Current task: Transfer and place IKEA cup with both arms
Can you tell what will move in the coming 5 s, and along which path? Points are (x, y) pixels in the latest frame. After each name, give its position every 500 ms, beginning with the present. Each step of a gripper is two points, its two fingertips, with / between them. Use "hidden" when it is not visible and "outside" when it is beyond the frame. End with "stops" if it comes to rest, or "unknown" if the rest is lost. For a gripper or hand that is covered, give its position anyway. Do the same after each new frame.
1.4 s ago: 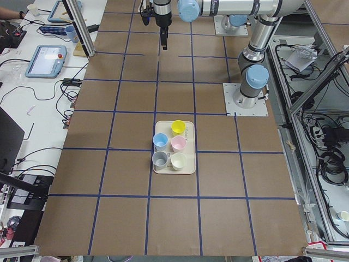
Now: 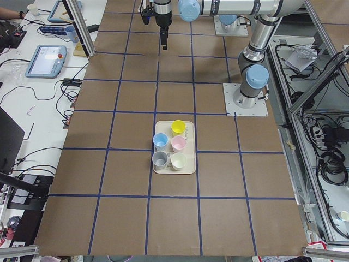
robot's left gripper: (165, 50)/(166, 39) (165, 50)/(166, 39) (166, 47)/(167, 37) (166, 48)/(167, 38) (166, 49)/(167, 39) (166, 50)/(167, 39) (164, 49)/(164, 37) (162, 36)/(162, 21) (158, 16)/outside outside outside

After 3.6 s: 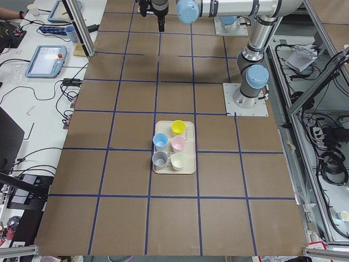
robot's left gripper: (161, 30)/(161, 14) (157, 10)/outside outside outside outside outside outside outside stops

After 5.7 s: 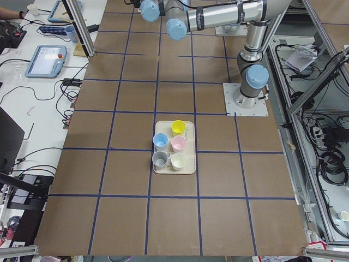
light blue cup: hidden hidden (151, 61) (152, 79) (154, 103) (155, 122) (158, 123) (161, 125) stops
robot's left gripper: outside (139, 9)/(139, 8) (146, 48)/(146, 48) (157, 88)/(157, 88) (157, 111)/(157, 111) (159, 121)/(159, 121) (162, 124)/(162, 124) (162, 127)/(163, 120) (159, 121)/(162, 107) (148, 93)/(152, 80) (152, 61)/(155, 49)

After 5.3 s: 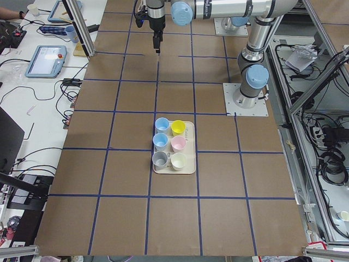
robot's left gripper: (158, 54)/(160, 43) (162, 49)/(164, 38) stops

